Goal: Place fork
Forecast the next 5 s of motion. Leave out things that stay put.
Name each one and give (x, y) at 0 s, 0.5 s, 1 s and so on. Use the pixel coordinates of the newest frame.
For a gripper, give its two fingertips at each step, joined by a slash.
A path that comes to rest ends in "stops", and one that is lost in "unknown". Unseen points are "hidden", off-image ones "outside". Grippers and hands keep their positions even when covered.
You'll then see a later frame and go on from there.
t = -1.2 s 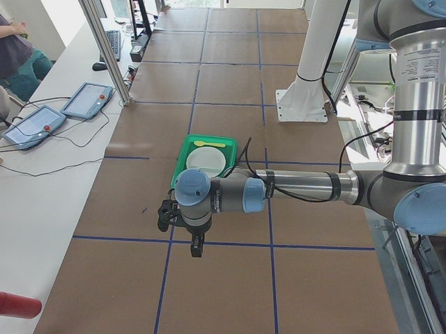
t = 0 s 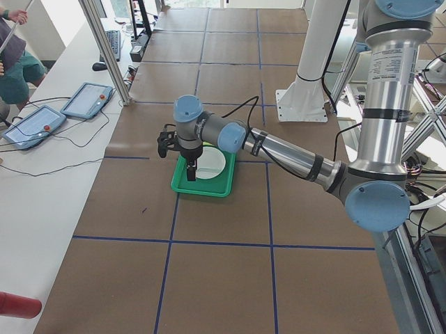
pale plastic fork: (205, 169) (205, 169) (205, 169) (205, 169) (205, 169) (205, 169) (205, 169) (204, 171) (203, 173) (201, 175) (202, 179)
black robot gripper: (191, 181)/(191, 177) (190, 162)/(190, 159) (194, 166)/(194, 163) (197, 172)/(198, 169) (200, 176)/(200, 172) (201, 175)/(201, 172) (201, 175)/(202, 171) (201, 176)/(201, 173) (200, 177)/(200, 174) (199, 178)/(199, 175) (195, 181)/(196, 177)

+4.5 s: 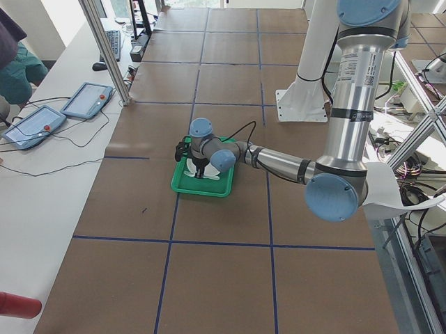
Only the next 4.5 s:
pale plastic fork: (201, 175) (202, 179) (203, 184) (203, 184) (203, 184) hidden hidden hidden hidden hidden
black robot gripper: (199, 178)/(199, 175) (195, 181)/(196, 178) (191, 184)/(193, 180) (182, 185)/(185, 181) (174, 212)/(179, 209) (183, 241)/(186, 238) (197, 260)/(197, 256) (198, 265)/(198, 260) stops

